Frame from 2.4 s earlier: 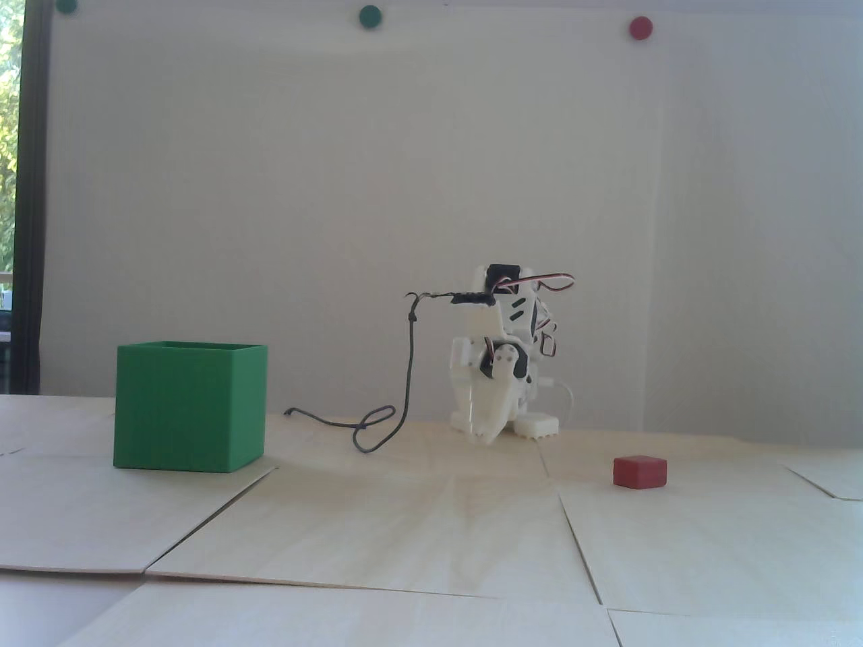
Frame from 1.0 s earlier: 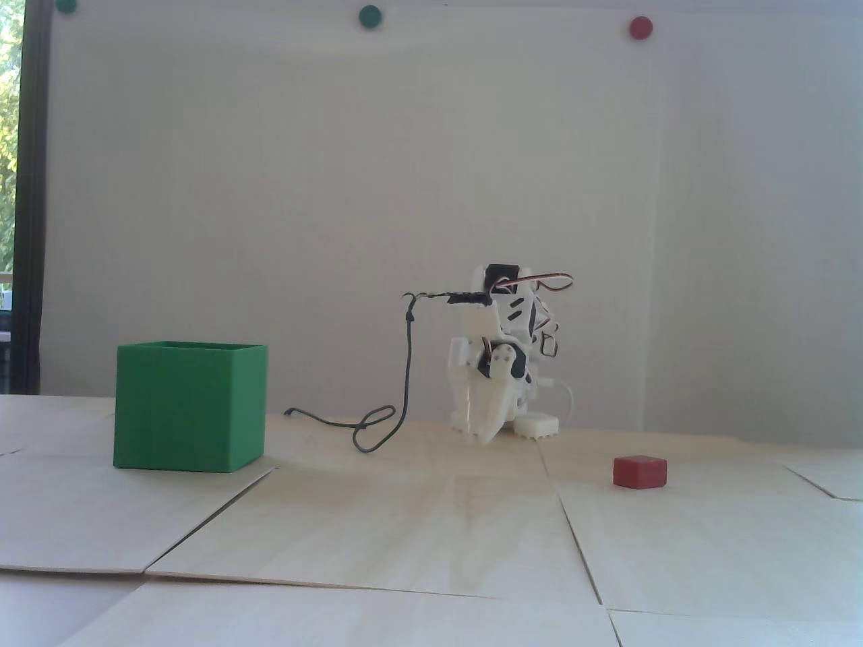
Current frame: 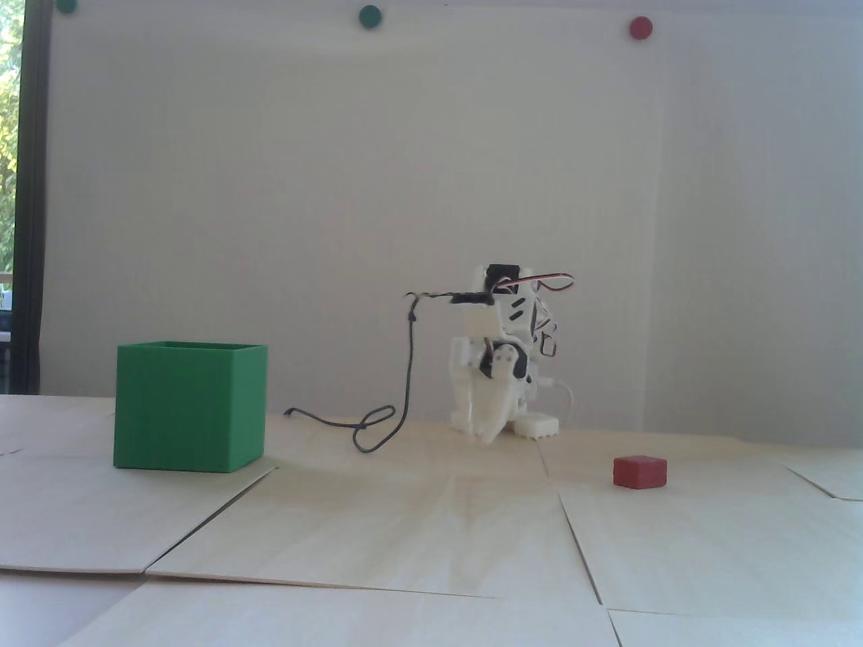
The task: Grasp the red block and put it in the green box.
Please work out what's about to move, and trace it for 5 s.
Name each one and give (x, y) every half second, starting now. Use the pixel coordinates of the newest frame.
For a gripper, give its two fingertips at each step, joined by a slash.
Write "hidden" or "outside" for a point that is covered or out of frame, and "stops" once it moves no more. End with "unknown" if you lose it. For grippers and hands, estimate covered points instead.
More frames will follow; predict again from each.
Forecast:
gripper: (475, 434)/(476, 434) (567, 436)/(567, 436) (615, 372)/(624, 369) (690, 341)/(705, 338) (711, 419)/(728, 418) (623, 434)/(641, 435) (606, 434)/(646, 438) (621, 462)/(662, 467) (604, 465)/(644, 470) (584, 465)/(624, 470) (580, 469)/(620, 475)

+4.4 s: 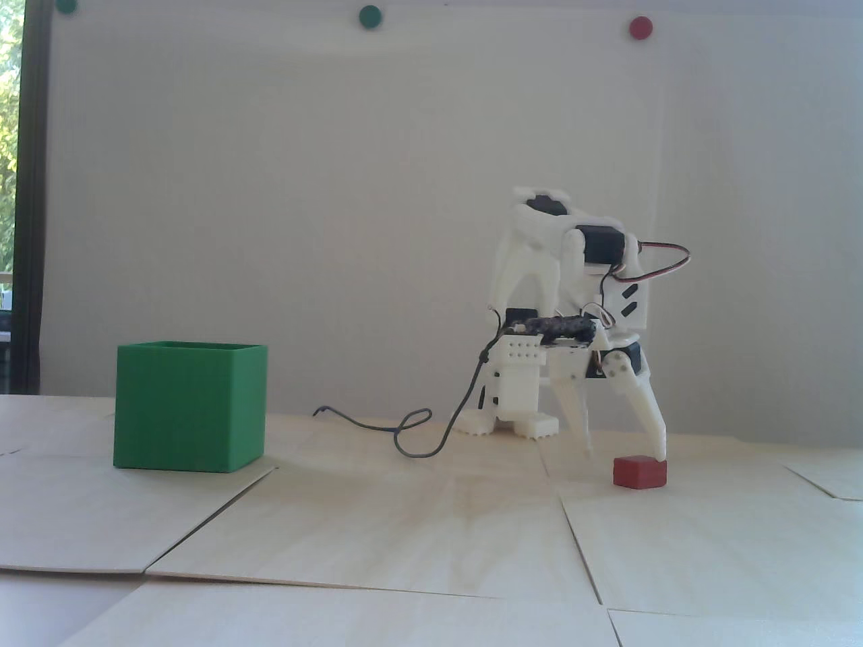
red block: (639, 472) (638, 472) (629, 471) (571, 439) (461, 363) (351, 287) (269, 235) (246, 220) (274, 217) (260, 222) (283, 253)
gripper: (583, 465)/(623, 470) (580, 469)/(620, 475) (580, 469)/(614, 474) (580, 467)/(591, 468) (530, 407)/(540, 409) (355, 252)/(362, 251) (263, 242)/(266, 242) (254, 212)/(260, 211) (270, 214)/(277, 213) (259, 220)/(264, 219) (281, 254)/(288, 254)

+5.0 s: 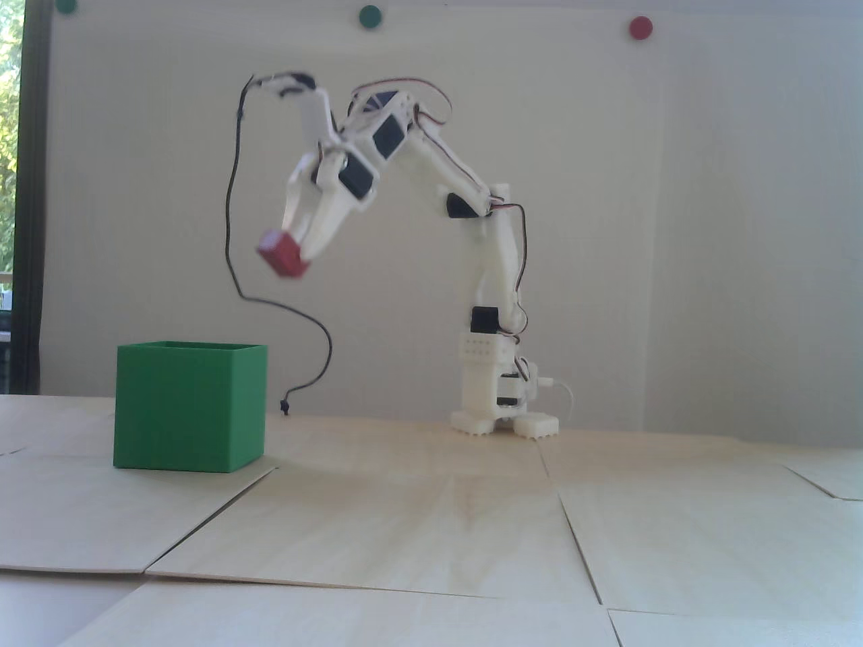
red block: (283, 253) (233, 262) (205, 325) hidden hidden hidden hidden hidden hidden hidden hidden
gripper: (281, 254)/(288, 254) (235, 266)/(241, 266) (205, 243)/(212, 242) (204, 244)/(232, 239) (291, 264)/(291, 264) (447, 318)/(447, 318) (454, 365)/(454, 365) (486, 379)/(487, 379) (470, 427)/(471, 427) (472, 435)/(472, 435) (472, 435)/(472, 435)

